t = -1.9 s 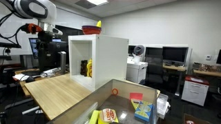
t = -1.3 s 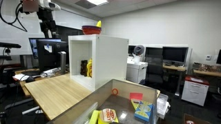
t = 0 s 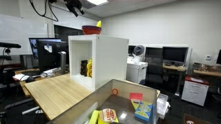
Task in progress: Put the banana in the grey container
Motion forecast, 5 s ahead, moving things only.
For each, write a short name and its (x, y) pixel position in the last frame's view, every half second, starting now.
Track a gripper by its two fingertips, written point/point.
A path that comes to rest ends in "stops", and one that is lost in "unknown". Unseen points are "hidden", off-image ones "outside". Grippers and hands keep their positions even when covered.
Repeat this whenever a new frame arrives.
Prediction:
yellow banana: (93, 28) (93, 28) (93, 28) (93, 28) (93, 28) (93, 28) (93, 28) (93, 28) (91, 27) (87, 20) (78, 18)
gripper: (83, 14)/(78, 16) (90, 13)/(85, 15) (94, 18)/(89, 20) (98, 20)/(92, 22) (100, 21)/(95, 23) (99, 20)/(94, 23) (101, 22)/(96, 24) (103, 25)/(99, 27) (100, 25)/(98, 26) (95, 14)/(93, 15) (87, 12)/(86, 14)

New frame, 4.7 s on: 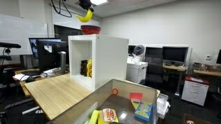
yellow banana: (85, 17) (74, 20) (65, 26) (69, 34) (81, 42) (93, 55) (105, 68) (106, 77) (108, 87) (123, 113) (124, 115)
gripper: (93, 12)/(91, 13) (85, 14)/(83, 16) (76, 21)/(75, 23) (85, 30)/(83, 31) (97, 39)/(95, 39) (108, 48)/(106, 48) (120, 65)/(118, 64) (121, 77)/(120, 75) (122, 82)/(120, 79) (126, 73)/(123, 69) (119, 58)/(115, 56)

